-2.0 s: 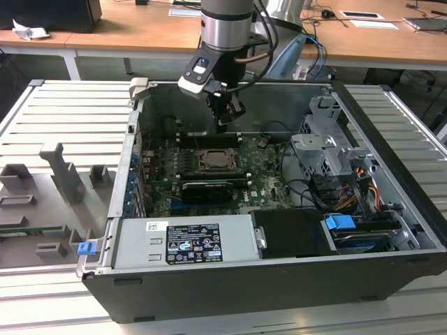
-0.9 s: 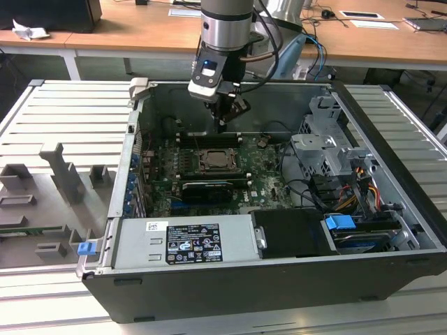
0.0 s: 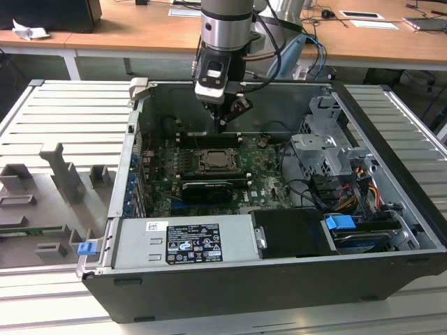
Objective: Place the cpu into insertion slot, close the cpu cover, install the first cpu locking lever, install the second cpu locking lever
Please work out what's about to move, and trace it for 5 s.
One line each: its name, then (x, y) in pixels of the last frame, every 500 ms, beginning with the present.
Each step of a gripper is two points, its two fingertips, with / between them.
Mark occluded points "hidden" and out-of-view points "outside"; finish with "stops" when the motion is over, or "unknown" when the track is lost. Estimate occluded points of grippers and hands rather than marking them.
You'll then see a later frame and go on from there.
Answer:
gripper: (219, 134)/(219, 133) (219, 134)/(219, 133) (219, 133)/(219, 133) (219, 133)/(219, 133) (219, 134)/(219, 134) (219, 134)/(218, 134) (218, 134)/(218, 134) (218, 135)/(218, 135) (214, 135)/(213, 135) (206, 137)/(206, 137) (197, 140)/(197, 140)

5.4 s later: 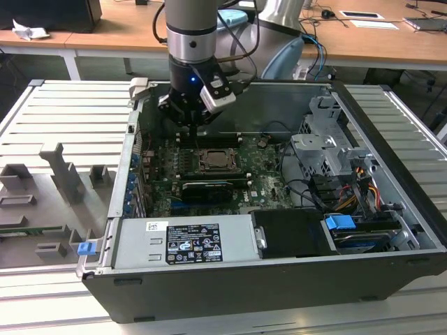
first metal CPU locking lever: (196, 142) (196, 142) (196, 142) (196, 142) (196, 142) (201, 143) (211, 143) stops
gripper: (193, 141)/(192, 141) (188, 142)/(187, 142) (186, 141)/(186, 141) (186, 138)/(185, 138) (186, 135)/(185, 135) (190, 135)/(190, 135) (203, 137)/(202, 137) (208, 135)/(208, 135) (209, 135)/(209, 135) (211, 138)/(210, 138) (213, 140)/(213, 140)

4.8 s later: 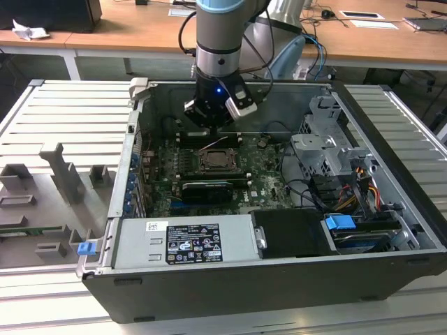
gripper: (212, 140)/(212, 140) (214, 141)/(214, 141) (216, 142)/(215, 142) (218, 143)/(218, 143) (221, 144)/(221, 144) (222, 145)/(221, 145) stops

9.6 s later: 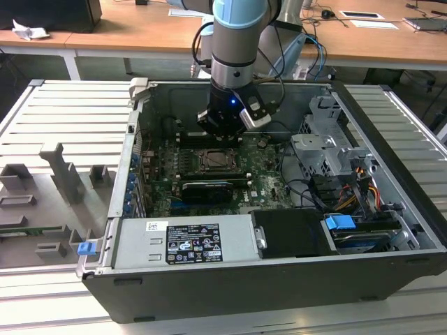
gripper: (223, 149)/(223, 149) (224, 150)/(223, 150) (224, 151)/(224, 151) (224, 148)/(224, 148) (225, 142)/(225, 142) (226, 147)/(225, 147) (227, 154)/(226, 154) (227, 159)/(226, 159) (224, 165)/(224, 165) (217, 166)/(217, 166) (213, 171)/(213, 171)

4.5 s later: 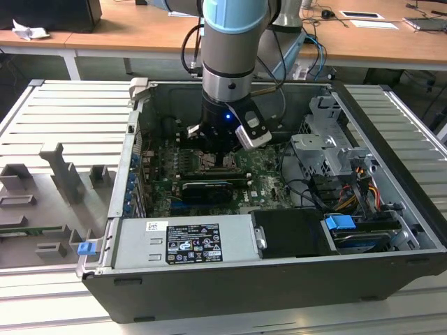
gripper: (217, 166)/(217, 166) (213, 171)/(213, 171) (211, 171)/(211, 171) (208, 173)/(207, 173) (206, 173)/(206, 173) (204, 172)/(203, 172) (201, 173)/(201, 173) (199, 174)/(199, 174) (198, 174)/(198, 174) stops

